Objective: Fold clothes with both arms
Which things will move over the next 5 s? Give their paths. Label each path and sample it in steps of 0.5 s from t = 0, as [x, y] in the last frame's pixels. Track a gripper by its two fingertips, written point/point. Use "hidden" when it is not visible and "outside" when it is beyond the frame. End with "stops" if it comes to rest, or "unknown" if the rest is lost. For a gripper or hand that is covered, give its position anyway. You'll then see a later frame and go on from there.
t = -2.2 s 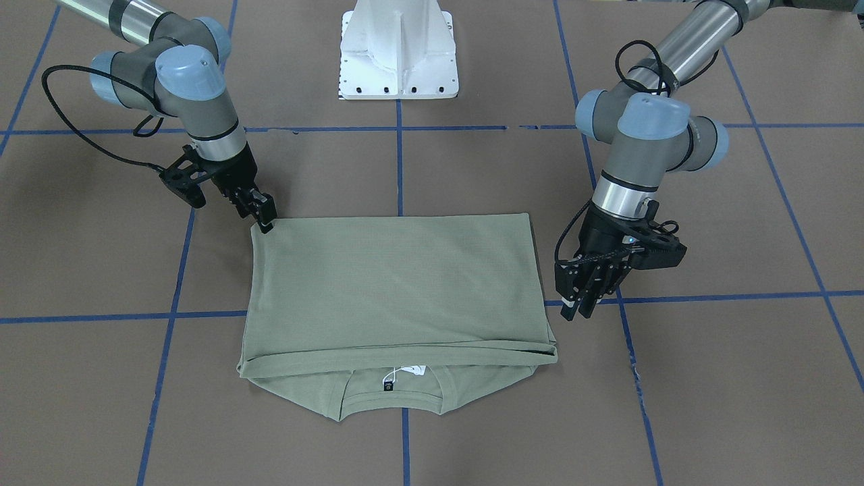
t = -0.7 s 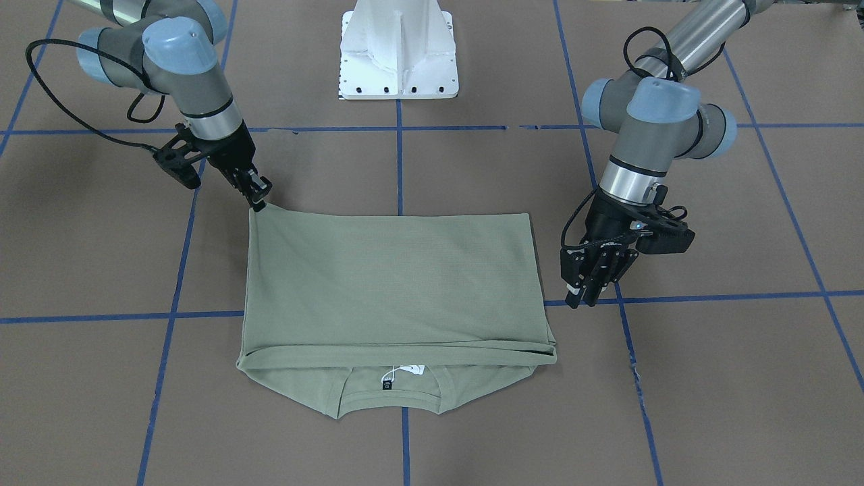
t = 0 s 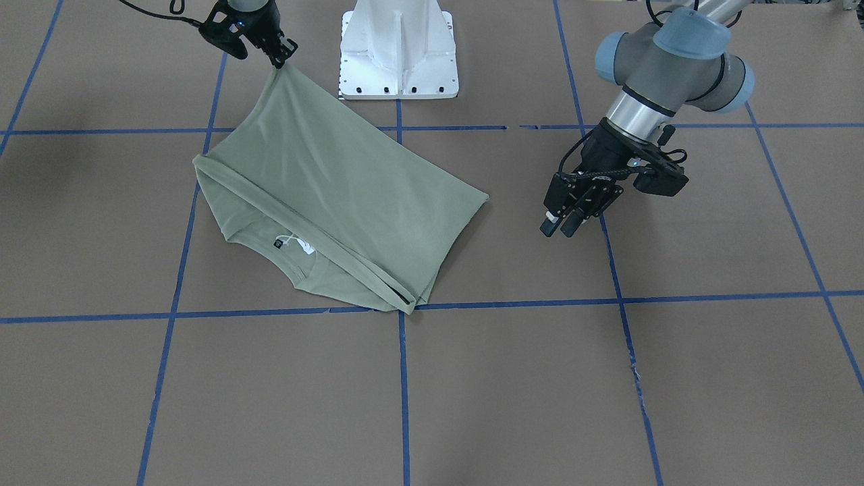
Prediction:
sage green t-shirt: [336, 203] [335, 203] [335, 204] [335, 204] [336, 205] [343, 207] [374, 233] [388, 252] [399, 269] [410, 286] [410, 286]
robot's left gripper: [562, 236]/[545, 236] [515, 197]/[495, 197] [485, 177]/[463, 180] [478, 185]/[458, 190] [480, 195]/[465, 199] [486, 209]/[485, 209] [513, 279]/[512, 279] [503, 379]/[502, 380] [519, 354]/[500, 359] [533, 303]/[512, 305] [546, 297]/[525, 300]
robot's right gripper: [280, 65]/[279, 65] [297, 59]/[273, 44] [299, 108]/[270, 87] [288, 158]/[256, 139] [286, 167]/[253, 147] [290, 172]/[257, 151] [289, 174]/[257, 153] [297, 177]/[265, 157] [317, 177]/[282, 159] [344, 159]/[301, 152] [361, 154]/[318, 156]

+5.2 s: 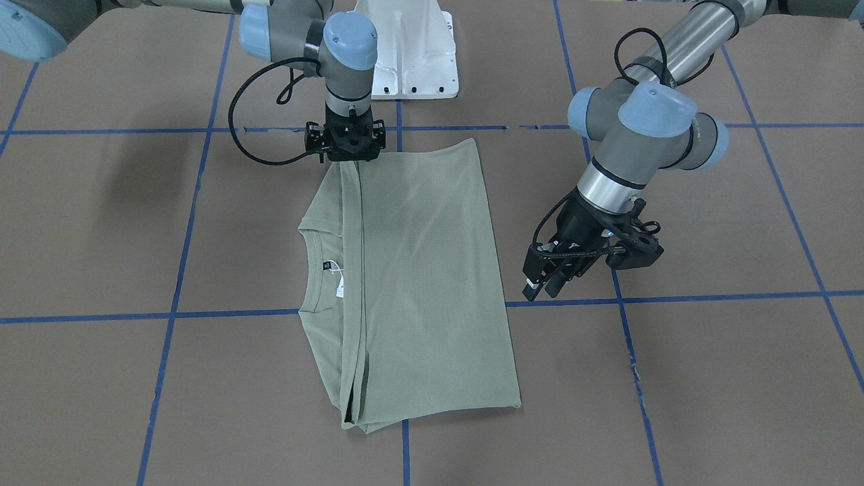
robot's left gripper: [548, 296]/[528, 299] [551, 293]/[530, 296] [547, 288]/[526, 291] [544, 281]/[522, 282] [546, 278]/[525, 279] [555, 270]/[534, 271] [561, 265]/[540, 266] [561, 263]/[540, 264] [558, 258]/[537, 258] stops
robot's right gripper: [365, 157]/[323, 160] [354, 159]/[311, 162] [329, 164]/[285, 167] [291, 153]/[246, 157] [315, 176]/[268, 180] [342, 229]/[294, 234] [316, 270]/[267, 276] [288, 285]/[237, 292] [316, 251]/[267, 242] [352, 204]/[317, 184] [357, 181]/[329, 160]

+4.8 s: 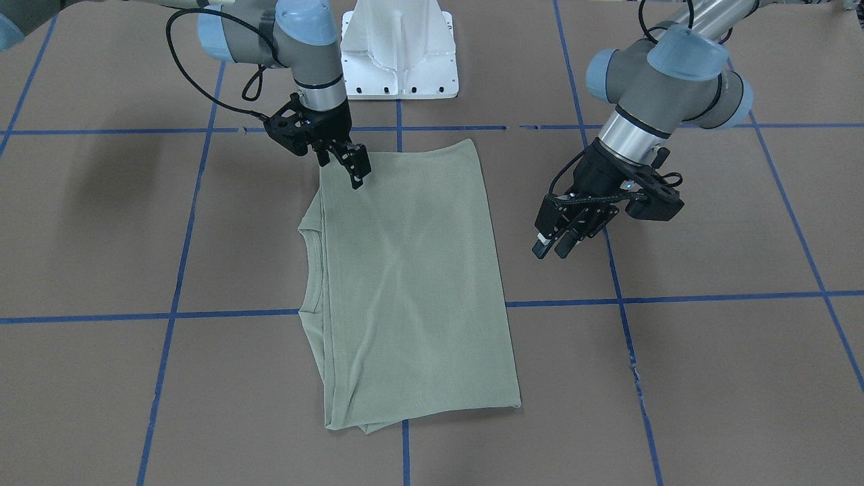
robot's left gripper: [558, 256]/[537, 256] [558, 256]/[537, 256] [558, 256]/[537, 256] [562, 250]/[541, 250] [566, 245]/[545, 244] [568, 243]/[548, 242] [553, 218]/[534, 218] [506, 179]/[490, 181] [486, 157]/[470, 162] [474, 143]/[460, 147] [470, 144]/[464, 146]
robot's right gripper: [357, 187]/[326, 166] [358, 177]/[331, 156] [356, 174]/[329, 153] [355, 172]/[329, 152] [347, 172]/[336, 163] [341, 176]/[339, 175] [341, 173]/[339, 172] stops

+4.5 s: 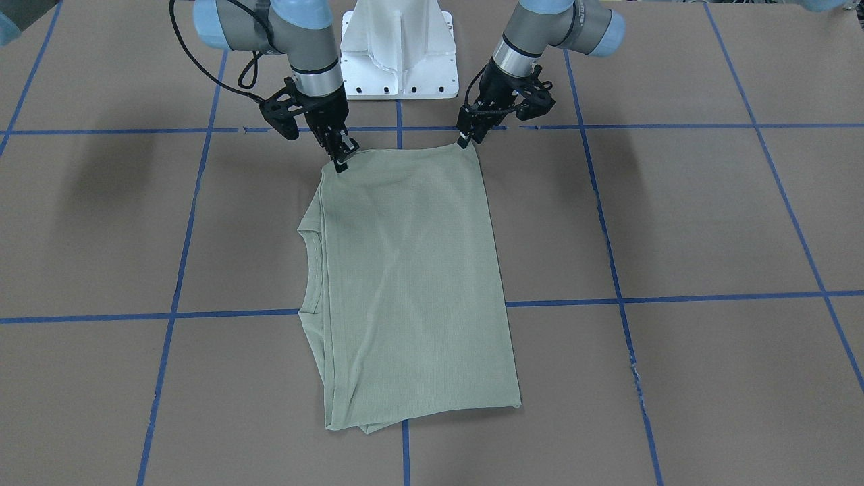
sage green t-shirt: [409, 288] [409, 288] [409, 288] [402, 256] [392, 211] [392, 208] [396, 226] [400, 244] [403, 252] [405, 257] [406, 259]
robot's left gripper: [475, 143]/[460, 148] [471, 144]/[463, 146] [464, 142]/[463, 142] [457, 118]/[456, 118] [445, 54]/[445, 54] [448, 78]/[447, 78] [472, 157]/[471, 157] [485, 205]/[484, 205] [507, 282]/[505, 283] [553, 325]/[534, 329] [603, 314]/[582, 314]
robot's right gripper: [341, 170]/[340, 169] [342, 169]/[340, 168] [341, 169]/[340, 168] [339, 154]/[338, 153] [326, 87]/[325, 86] [320, 115]/[319, 114] [329, 196]/[328, 195] [346, 242]/[344, 240] [355, 290]/[353, 288] [319, 356]/[282, 335] [223, 350]/[180, 330]

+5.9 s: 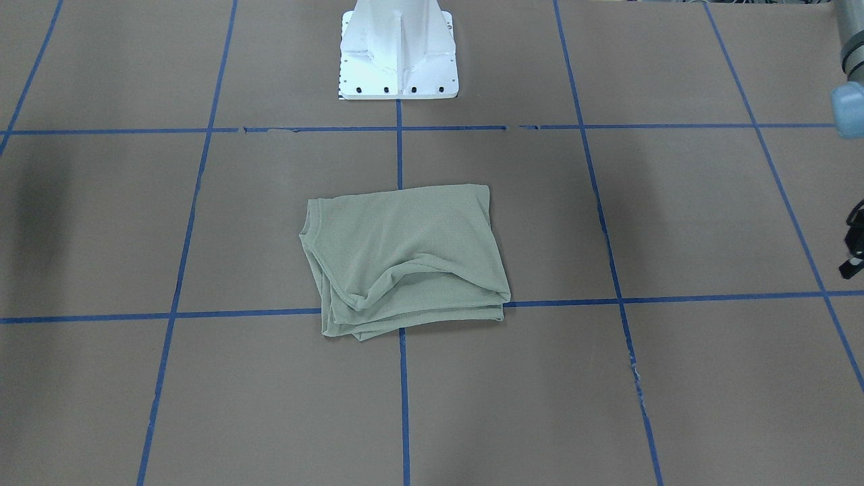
robot's left gripper: outside/[840, 275] outside outside outside outside outside outside outside outside outside outside

